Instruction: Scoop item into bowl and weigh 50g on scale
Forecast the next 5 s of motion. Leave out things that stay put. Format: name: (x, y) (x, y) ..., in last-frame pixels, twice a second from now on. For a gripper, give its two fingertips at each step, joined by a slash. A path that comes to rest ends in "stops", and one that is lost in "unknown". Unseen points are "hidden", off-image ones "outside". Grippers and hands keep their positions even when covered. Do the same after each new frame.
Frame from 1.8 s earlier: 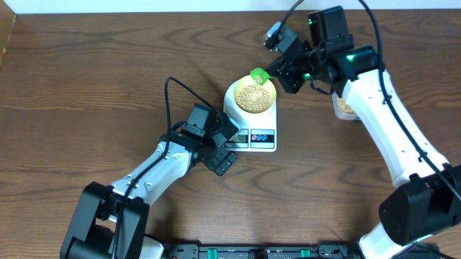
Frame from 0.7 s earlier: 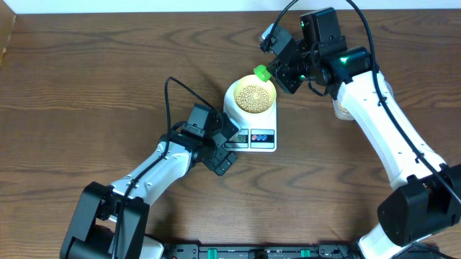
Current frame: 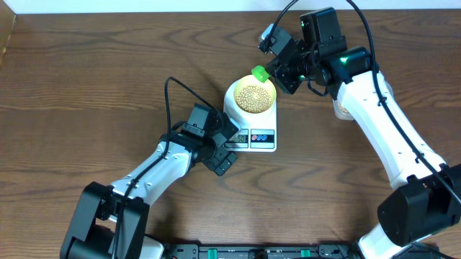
green plastic scoop: (265, 73) (264, 73) (262, 74) (263, 73) (264, 73) (264, 72) (257, 81) (259, 78) stops
robot's right gripper: (268, 69)/(268, 69) (268, 69)/(268, 69) (266, 69)/(266, 69) (273, 66)/(273, 66) (272, 66)/(272, 66) (273, 66)/(273, 66) (258, 76)/(258, 76) (261, 74)/(261, 74) stops

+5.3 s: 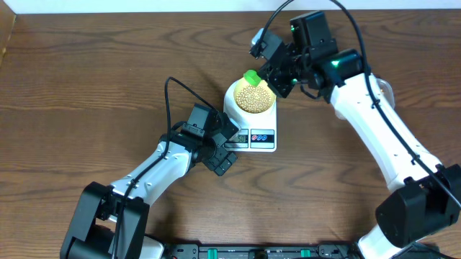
green plastic scoop: (257, 77) (290, 57) (339, 73) (370, 92) (368, 98) stops
robot's right gripper: (261, 72)/(261, 72) (300, 47)/(300, 47) (365, 71)/(365, 71) (377, 84)/(377, 84) (372, 88)/(372, 88) (361, 89)/(382, 94) (363, 45)/(399, 52) stops

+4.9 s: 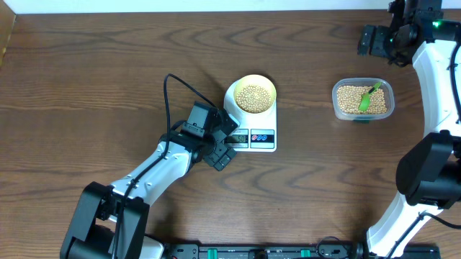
robot's right gripper: (361, 44)/(397, 51) (361, 44)/(397, 51) (361, 44)/(397, 51) (351, 40)/(388, 45) (356, 44)/(408, 41) (358, 75)/(408, 72) (339, 95)/(381, 93) (333, 110)/(372, 106) (331, 138)/(368, 133) (330, 150)/(365, 146) (323, 152)/(359, 145)

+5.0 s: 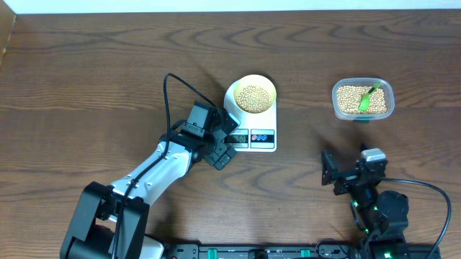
robot's left gripper: (208, 131)/(230, 153) (208, 131)/(230, 153) (208, 131)/(230, 153) (208, 131)/(230, 153) (208, 131)/(230, 153) (208, 131)/(230, 153) (200, 135)/(223, 157) (201, 132)/(224, 155) (209, 131)/(230, 156) (202, 118)/(226, 143) (186, 126)/(214, 149)

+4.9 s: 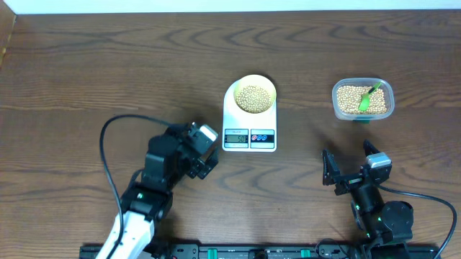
robot's left gripper: (188, 125)/(215, 148) (180, 136)/(210, 156) (176, 146)/(207, 165) (142, 141)/(180, 150) (128, 145)/(167, 147) stops

